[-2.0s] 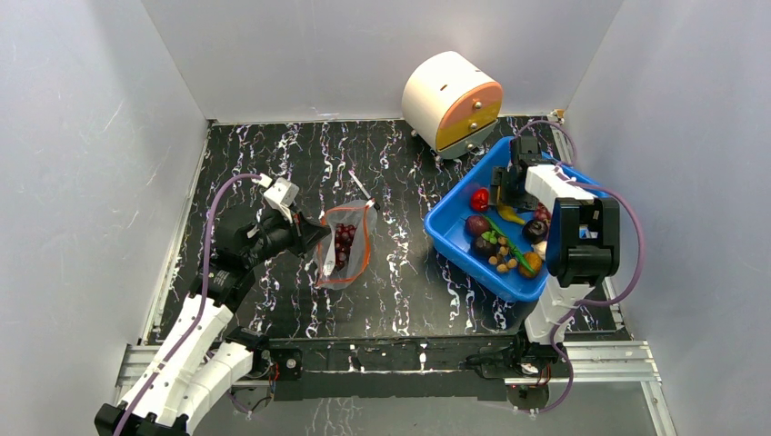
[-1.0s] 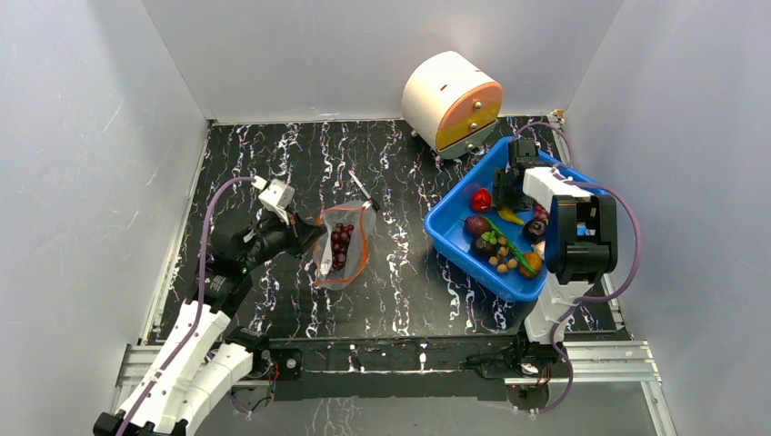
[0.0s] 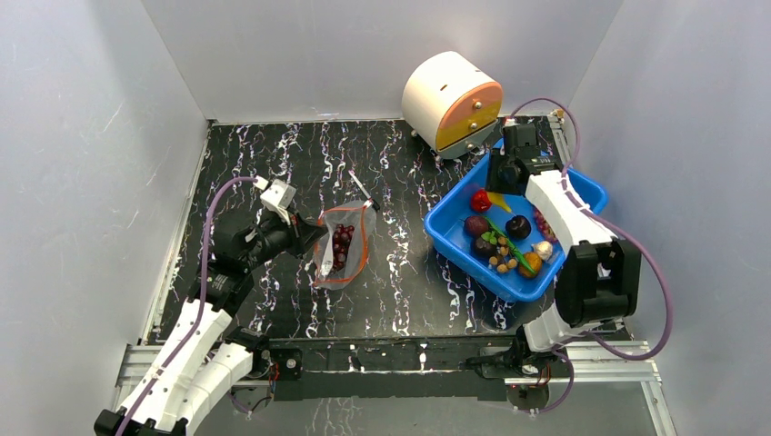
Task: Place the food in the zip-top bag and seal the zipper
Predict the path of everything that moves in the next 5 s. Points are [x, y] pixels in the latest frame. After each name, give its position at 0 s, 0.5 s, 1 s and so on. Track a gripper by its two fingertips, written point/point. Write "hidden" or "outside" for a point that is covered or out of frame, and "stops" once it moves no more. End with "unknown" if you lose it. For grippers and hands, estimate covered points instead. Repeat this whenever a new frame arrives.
yellow banana: [498, 195] [443, 184] [404, 207] [384, 240] [363, 262] [359, 263] [356, 254] stops
dark round plum: [518, 226] hidden [517, 202] stops
dark purple grape bunch: [341, 245] [343, 245] [343, 244] [344, 245] [344, 249] [344, 258] stops
robot's left gripper: [327, 227]/[327, 227] [329, 226]/[329, 226] [332, 218]/[332, 218] [333, 213]/[333, 213] [340, 220]/[340, 220] [342, 226]/[342, 226] [343, 228]/[343, 228] [342, 228]/[342, 228] [340, 227]/[340, 227] [332, 221]/[332, 221] [331, 221]/[331, 221]
robot's right gripper: [489, 188]/[498, 189] [436, 187]/[446, 186] [397, 231]/[405, 228] [383, 262]/[387, 258] [359, 279]/[364, 277] [352, 268]/[359, 270] [349, 249]/[357, 255] [353, 238]/[360, 245] [353, 230]/[362, 237] [370, 199]/[384, 201] [441, 163]/[460, 165]

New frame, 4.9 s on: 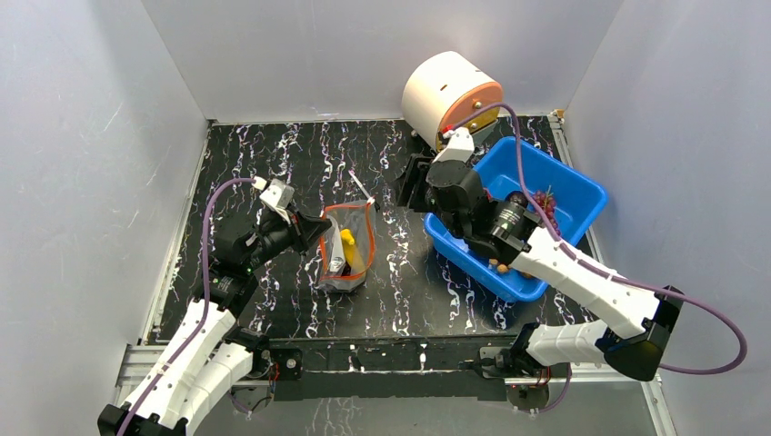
dark round plum: [517, 202] hidden [517, 202] [517, 202] [517, 202] [514, 201] [514, 195] [500, 193] [474, 196] [410, 220] [361, 239]
robot's right gripper: [397, 182]/[414, 183] [478, 164]/[496, 168] [509, 185]/[533, 195] [503, 195]/[531, 203] [507, 201]/[532, 207] [508, 201]/[526, 205] [510, 192]/[528, 198] [488, 187]/[507, 193] [460, 194]/[480, 197] [420, 218]/[438, 219] [360, 244]/[376, 239]

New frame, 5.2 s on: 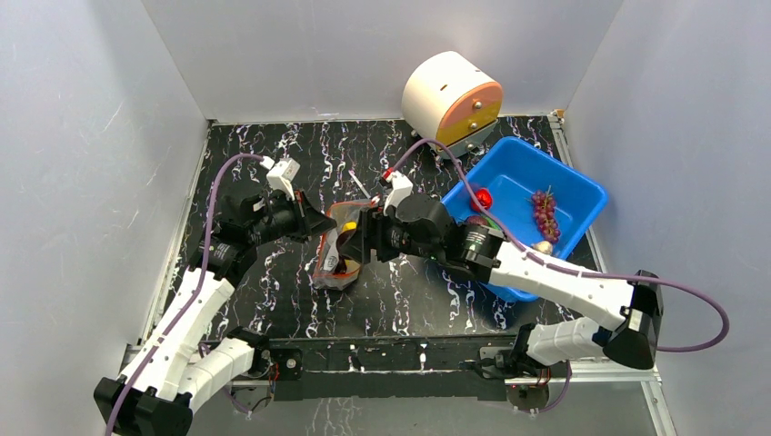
clear zip-top bag with orange zipper: [343, 245] [343, 246] [343, 247] [345, 248] [344, 245] [342, 237] [341, 225] [339, 242] [339, 252] stops
yellow banana: [349, 247] [351, 250] [353, 251] [357, 250] [358, 245] [356, 235] [355, 222] [353, 239] [355, 245] stops
dark round plum: [347, 245] [346, 242] [347, 243] [346, 261] [344, 261] [341, 255] [339, 242] [337, 254] [339, 261] stops
dark purple grape bunch: [339, 259] [339, 260] [339, 260] [340, 260] [341, 255] [339, 245] [339, 230] [339, 241] stops
robot's left gripper: [336, 222]/[336, 222] [335, 223]/[335, 223] [335, 224]/[335, 224] [335, 225]/[335, 225] [333, 224]/[333, 224] [333, 207]/[333, 207] [328, 195]/[328, 195] [329, 222]/[329, 222] [332, 236]/[332, 236] stops
robot's right gripper: [343, 249]/[360, 243] [341, 243]/[360, 238] [341, 241]/[362, 236] [339, 241]/[363, 236] [352, 228]/[375, 223] [393, 196]/[422, 192] [463, 171]/[482, 172] [496, 185]/[512, 190] [480, 190]/[499, 198] [475, 197]/[492, 204] [476, 198]/[491, 204]

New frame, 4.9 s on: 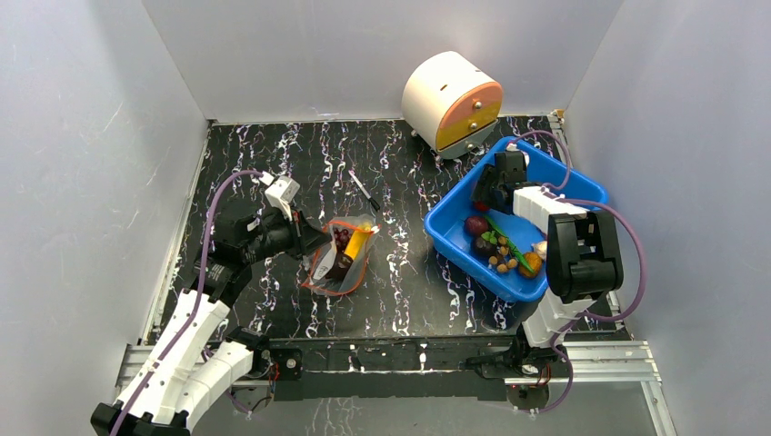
clear zip-top bag with orange zipper: [340, 255] [339, 256] [340, 255] [339, 250] [334, 246] [334, 246] [338, 245] [342, 249] [342, 242] [338, 239] [333, 227]
yellow banana: [355, 246] [355, 247] [356, 246] [355, 242] [356, 238] hidden hidden hidden [345, 235] [349, 232] [351, 225]
dark round plum: [340, 265] [340, 266] [340, 266] [337, 263] [332, 265] [330, 266] [338, 264] [340, 270] [340, 263] [342, 254] [335, 245]
small red fruit: [481, 201] [483, 203] [491, 197] [448, 192] [371, 220] [334, 236] [344, 225] [347, 222] [348, 225] [326, 239] [329, 225]
dark purple grape bunch: [340, 246] [340, 246] [341, 246] [339, 245] [337, 249] [333, 257] [334, 261] [333, 277] [328, 272] [327, 269] hidden
robot's left gripper: [331, 236]/[331, 236] [330, 235]/[330, 235] [331, 233]/[331, 233] [329, 224]/[329, 224] [328, 215]/[328, 215] [330, 218]/[330, 218] [333, 218]/[333, 218] [334, 216]/[334, 216] [332, 209]/[332, 209] [323, 200]/[323, 200] [320, 191]/[320, 191]
robot's right gripper: [476, 198]/[491, 204] [478, 201]/[493, 206] [484, 194]/[500, 200] [438, 200]/[455, 200] [361, 235]/[377, 230] [326, 255]/[343, 248] [345, 236]/[364, 232] [341, 236]/[359, 233] [342, 226]/[365, 223] [325, 223]/[347, 215] [373, 180]/[395, 173]

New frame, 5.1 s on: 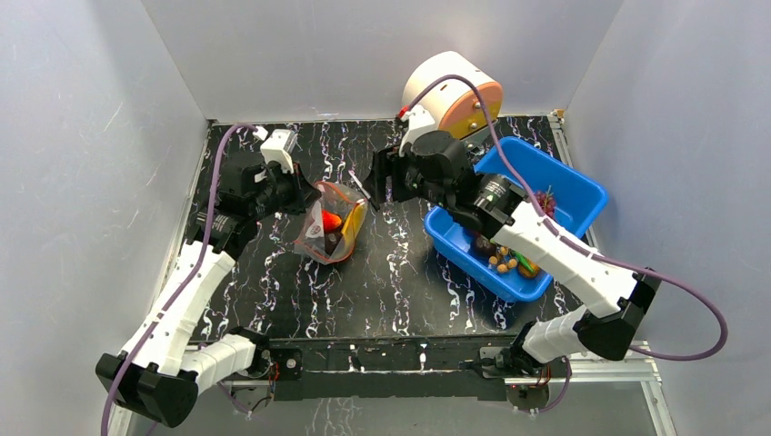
clear zip-top bag with orange zipper: [333, 224] [334, 240] [334, 251] [334, 255] [334, 255] [334, 255] [334, 255] [334, 255] [334, 255] [338, 243] [341, 230]
yellow banana: [352, 224] [352, 234] [355, 248] [354, 251] [354, 251] [354, 251] [354, 251] [354, 250] [354, 249] [357, 241] [360, 229]
dark round plum: [334, 243] [337, 255] [334, 267] [336, 271] [336, 271] [336, 271] [336, 271] [336, 271] [336, 271] [340, 264] [343, 252]
small red fruit: [330, 222] [332, 238] [333, 246] [335, 251] [336, 251] [336, 251] [336, 251] [336, 251] [336, 250] [338, 243] [340, 232]
red grape bunch: [546, 214] hidden hidden hidden [546, 214] [546, 214] [542, 215] [531, 213] [517, 207] [510, 188] [488, 181]
dark purple grape bunch: hidden hidden [335, 249] hidden hidden hidden hidden hidden hidden [338, 240] [339, 231]
robot's left gripper: [320, 192]/[320, 192] [321, 216]/[321, 216] [325, 237]/[325, 237] [329, 250]/[329, 250] [328, 248]/[328, 248] [328, 248]/[328, 248] [328, 247]/[328, 247] [327, 246]/[327, 246] [329, 239]/[329, 239] [335, 205]/[335, 205] [332, 182]/[332, 182]
robot's right gripper: [365, 182]/[388, 175] [417, 162]/[441, 158] [466, 166]/[490, 165] [509, 173]/[531, 174] [527, 195]/[548, 197] [532, 206]/[553, 209] [529, 212]/[544, 214] [521, 211]/[530, 212] [510, 196]/[517, 197] [508, 174]/[515, 175] [487, 170]/[494, 171]

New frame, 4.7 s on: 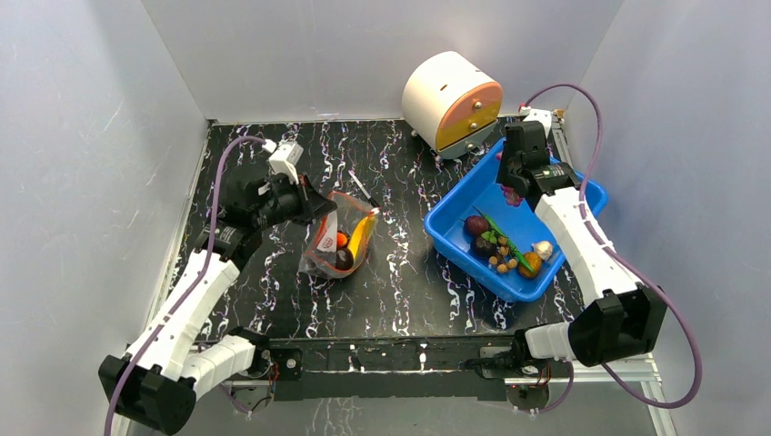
small red fruit: [339, 240] [340, 228] [343, 224] [344, 227] [344, 228] [344, 230] [348, 238] stops
red grape bunch: [510, 181] [476, 181] [434, 201] [382, 250] [361, 263] [357, 254] [361, 236] stops
robot's left gripper: [336, 203]/[336, 203] [332, 183]/[332, 183] [337, 204]/[337, 204] [337, 214]/[337, 214] [337, 215]/[337, 215] [337, 217]/[337, 217] [342, 225]/[342, 225] [347, 225]/[347, 225] [345, 220]/[345, 220] [341, 219]/[341, 219] [336, 222]/[336, 222]
robot's right gripper: [507, 173]/[515, 175] [484, 171]/[492, 171] [426, 200]/[433, 200] [370, 257]/[376, 257] [356, 254]/[362, 256] [353, 246]/[355, 247] [354, 222]/[356, 223] [358, 220]/[361, 221] [345, 214]/[353, 216] [341, 218]/[359, 216] [376, 214]/[392, 208]

